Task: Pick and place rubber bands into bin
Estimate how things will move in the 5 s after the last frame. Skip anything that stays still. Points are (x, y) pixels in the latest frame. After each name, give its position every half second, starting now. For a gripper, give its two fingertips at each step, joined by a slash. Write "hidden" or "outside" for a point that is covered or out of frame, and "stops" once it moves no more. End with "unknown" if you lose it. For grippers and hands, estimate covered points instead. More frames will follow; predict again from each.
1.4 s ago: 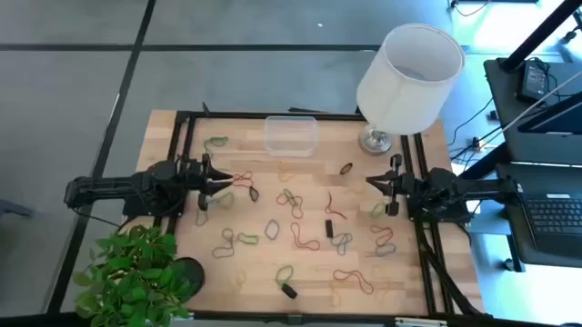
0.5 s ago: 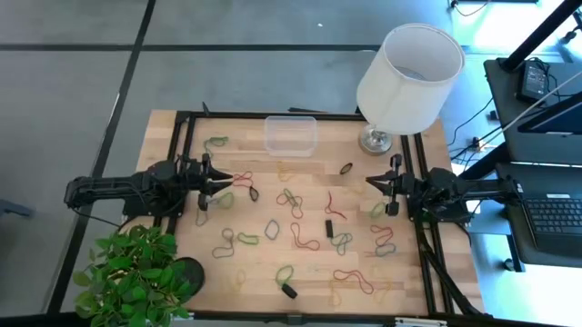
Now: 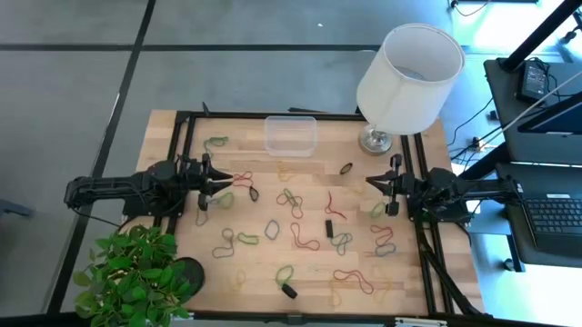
robot's right gripper: (366, 180)/(367, 179) (366, 180)/(367, 179) (366, 180)/(366, 179) (364, 175)/(364, 175) (353, 175)/(353, 175) (340, 186)/(340, 182) (340, 183)/(338, 176) (349, 173)/(347, 167) (348, 171)/(348, 170) (329, 155)/(329, 154) (296, 139)/(296, 139)

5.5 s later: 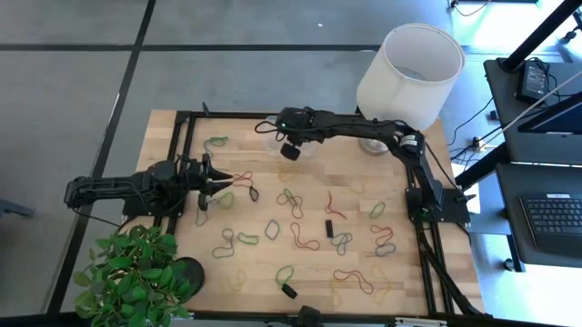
robot's right gripper: (293, 136)/(295, 133) (295, 137)/(298, 131) (303, 156)/(304, 155) (316, 194)/(316, 193) (320, 198)/(320, 197) (322, 209)/(323, 208) (322, 211)/(323, 210) (324, 211)/(324, 210) (324, 211)/(324, 210) (326, 212)/(326, 211) (330, 215)/(330, 214)

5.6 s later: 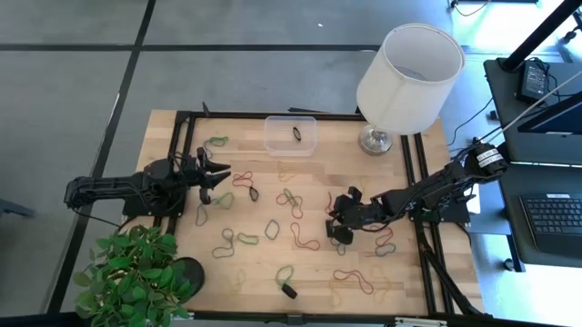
gray rubber band: (213, 148) (213, 148) (213, 148) (213, 148) (213, 148) (213, 148) (214, 148) (220, 145) (244, 135) (278, 137) (289, 139)
robot's left gripper: (231, 167)/(232, 172) (227, 158)/(229, 163) (227, 142)/(230, 147) (214, 144)/(223, 149) (205, 145)/(213, 148) (203, 149)/(208, 151) (209, 154)/(209, 154) (212, 146)/(212, 146) (238, 126)/(238, 126) (278, 126)/(278, 126) (285, 138)/(285, 138)

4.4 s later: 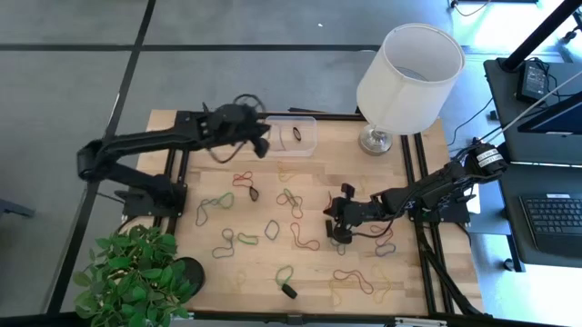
gray rubber band: (276, 137) (290, 138) (287, 141) (286, 144) (286, 144) hidden (286, 144) stops
robot's left gripper: (271, 127)/(271, 127) (284, 135)/(284, 135) (285, 141)/(285, 141) (284, 140)/(286, 145) (287, 141)/(288, 143) (283, 179)/(284, 179) (278, 199)/(278, 199) (277, 202)/(277, 202) (274, 207)/(274, 207) stops
robot's right gripper: (324, 214)/(324, 213) (323, 214)/(324, 213) (324, 214)/(324, 213) (323, 214)/(324, 213) (322, 214)/(322, 213) (321, 214)/(322, 213) (317, 213)/(317, 213) (316, 223)/(316, 223) (309, 244)/(309, 239) (312, 251)/(312, 242) (311, 245)/(311, 244)

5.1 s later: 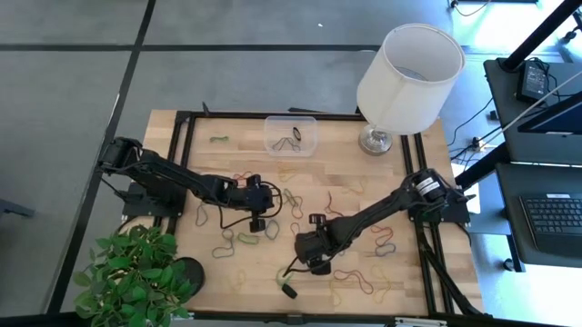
red rubber band: (303, 239) (300, 229) (299, 195) (286, 138) (289, 132) hidden hidden (298, 136) stops
robot's left gripper: (274, 206)/(274, 206) (274, 207)/(274, 207) (274, 207)/(274, 207) (276, 207)/(276, 207) (275, 207)/(275, 207) (275, 207)/(275, 207) (275, 207)/(275, 207) (275, 206)/(275, 207) (277, 210)/(277, 210) (277, 214)/(277, 214) (262, 232)/(262, 233)
robot's right gripper: (311, 244)/(311, 243) (314, 222)/(314, 222) (308, 182)/(308, 182) (291, 122)/(291, 122) (295, 123)/(295, 123) (295, 130)/(297, 126) (294, 137)/(294, 135) (314, 164)/(314, 164) (337, 204)/(337, 204) (338, 213)/(338, 213) (338, 213)/(338, 213)

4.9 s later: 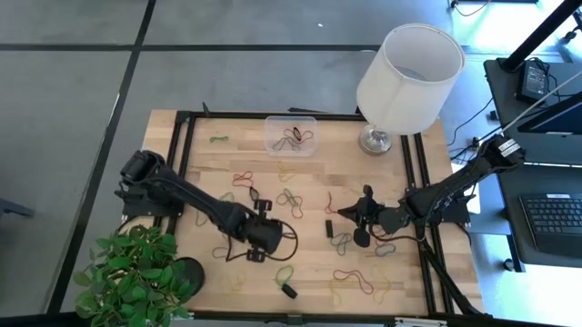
robot's left gripper: (270, 231)/(270, 231) (249, 235)/(248, 236) (249, 236)/(249, 238) (250, 237)/(250, 240) (250, 236)/(250, 236) (264, 229)/(264, 229) (288, 179)/(288, 180) (294, 137)/(294, 137) (289, 134)/(290, 136) (285, 137)/(287, 142) (278, 132)/(281, 137)

